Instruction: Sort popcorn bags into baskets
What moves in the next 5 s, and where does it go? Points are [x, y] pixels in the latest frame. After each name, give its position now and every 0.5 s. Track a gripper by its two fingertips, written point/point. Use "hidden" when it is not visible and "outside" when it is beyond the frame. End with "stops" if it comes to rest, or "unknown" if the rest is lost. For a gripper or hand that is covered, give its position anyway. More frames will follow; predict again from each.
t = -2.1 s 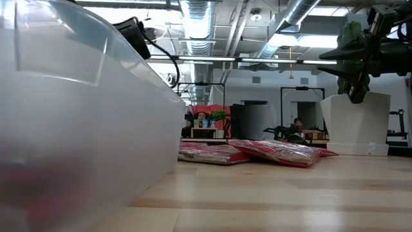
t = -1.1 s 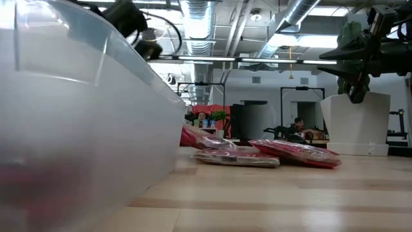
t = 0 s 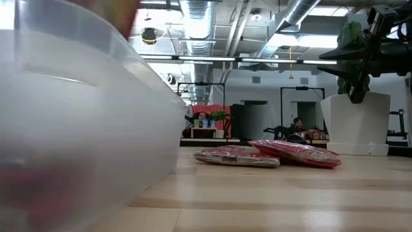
red popcorn bag: [295, 153] [295, 153] [295, 153] [295, 153] [295, 153] [295, 153] [295, 153] [295, 153] [295, 153] [295, 153] [310, 154]
robot's left gripper: outside outside outside outside outside [7, 85]/[7, 85] [52, 84]/[51, 81] [60, 90]/[53, 73] [191, 69]/[197, 59] [215, 131]/[230, 116] [230, 161]/[246, 149]

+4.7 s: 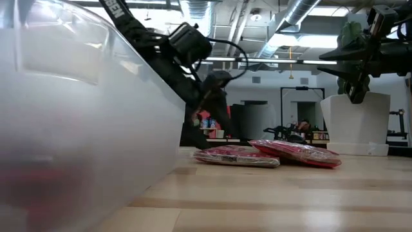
red popcorn bag: [236, 157] [241, 156] [233, 141] [206, 72] [139, 36] [126, 47] [136, 63] [77, 42] hidden hidden hidden
red popcorn bag: [295, 153] [319, 155] [323, 150] [319, 157] stops
robot's left gripper: [222, 144]/[238, 129] [237, 164]/[242, 160] [251, 125]/[251, 125] [218, 67]/[218, 67] [149, 25]/[149, 25] [120, 52]/[121, 52] [128, 69]/[128, 68] [125, 79]/[127, 78] [121, 82]/[130, 74] [103, 61]/[124, 43] [183, 56]/[194, 43]

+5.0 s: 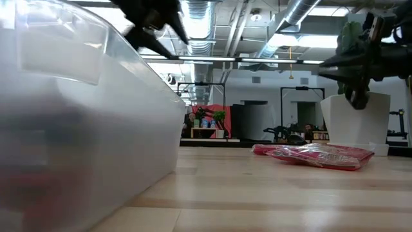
red popcorn bag: [293, 151] [293, 151] [293, 151] [285, 151] [272, 150] [264, 150] [252, 150] [232, 151] [231, 151] [227, 150] [223, 146]
red popcorn bag: [319, 157] [319, 157] [319, 157] [324, 157] [332, 159] stops
robot's left gripper: [183, 56]/[194, 43] [212, 78]/[220, 67] [213, 83]/[220, 72] [212, 83]/[219, 73] [194, 98]/[201, 90] [198, 95]/[205, 86] [205, 117]/[212, 108] [205, 138]/[212, 129] [208, 142]/[215, 133] [208, 143]/[216, 134] [211, 140]/[215, 135]
robot's right gripper: [321, 67]/[319, 76] [327, 111]/[327, 111] [330, 129]/[330, 130] [317, 133]/[317, 133] [279, 143]/[279, 143] [264, 115]/[264, 115] [259, 141]/[260, 141] [240, 135]/[241, 136] [251, 126]/[252, 126] [251, 146]/[252, 146] [242, 140]/[243, 140]

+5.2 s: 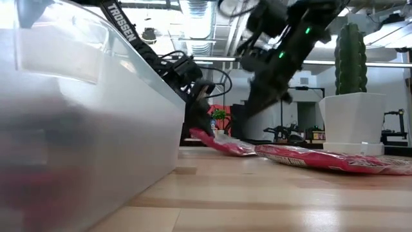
red popcorn bag: [224, 144] [193, 72] [113, 27] hidden hidden hidden hidden hidden hidden hidden hidden
red popcorn bag: [334, 160] [334, 160] [334, 160] [334, 160] [334, 160] [334, 160] [334, 160] [334, 160] [334, 160] [331, 160] [313, 158]
robot's left gripper: [217, 129]/[218, 128] [189, 63]/[189, 62] [70, 10]/[68, 8] [36, 36]/[34, 33] [26, 41]/[13, 27] [19, 60]/outside [73, 72]/[37, 43] [180, 67]/[179, 47] [246, 100]/[251, 78] [256, 140]/[266, 121] [255, 146]/[266, 129]
robot's right gripper: [245, 114]/[246, 114] [273, 64]/[274, 64] [270, 74]/[270, 75] [269, 75]/[269, 75] [269, 75]/[270, 75] [269, 75]/[270, 75] [269, 75]/[269, 75] [309, 92]/[310, 93] [362, 116]/[362, 116] [360, 131]/[361, 131] [347, 153]/[348, 153]

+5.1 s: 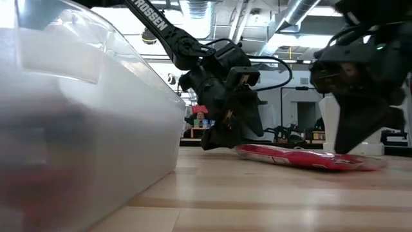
red popcorn bag: [309, 158] [301, 156] [292, 153] [259, 124] [204, 78] [153, 19] [119, 16] [89, 10] [71, 20] [80, 25] [102, 34]
robot's left gripper: [255, 145]/[266, 128] [251, 147]/[260, 133] [257, 140]/[257, 140] [253, 94]/[253, 94] [220, 39]/[220, 39] outside outside outside outside outside outside
robot's right gripper: [338, 152]/[338, 152] [300, 145]/[301, 145] [297, 126]/[298, 126] [318, 91]/[318, 92] [322, 93]/[323, 93] [323, 93]/[323, 94] [325, 93]/[325, 94] [322, 88]/[322, 89] [326, 86]/[326, 86] stops

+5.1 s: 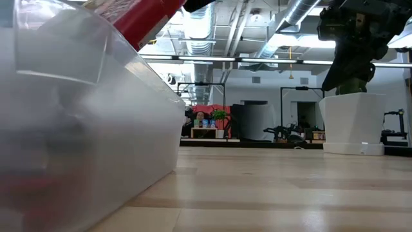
red popcorn bag: [106, 35] [122, 48] [123, 79] [125, 96] [123, 94] [121, 92] [119, 90] hidden hidden hidden hidden
robot's left gripper: outside [185, 0]/[185, 0] [165, 54]/[165, 54] [174, 82]/[174, 82] [175, 86]/[175, 86] [170, 86]/[170, 86] [155, 84]/[155, 84] [151, 93]/[152, 89] [159, 38]/[165, 9] outside [125, 15]/outside
robot's right gripper: [326, 86]/[326, 87] [326, 86]/[326, 87] [326, 86]/[326, 87] [326, 86]/[326, 87] [326, 86]/[326, 87] [326, 86]/[326, 87] [325, 86]/[325, 87] [324, 85]/[324, 86] [309, 7]/[308, 10] [329, 2]/[329, 4] [343, 34]/[342, 36]

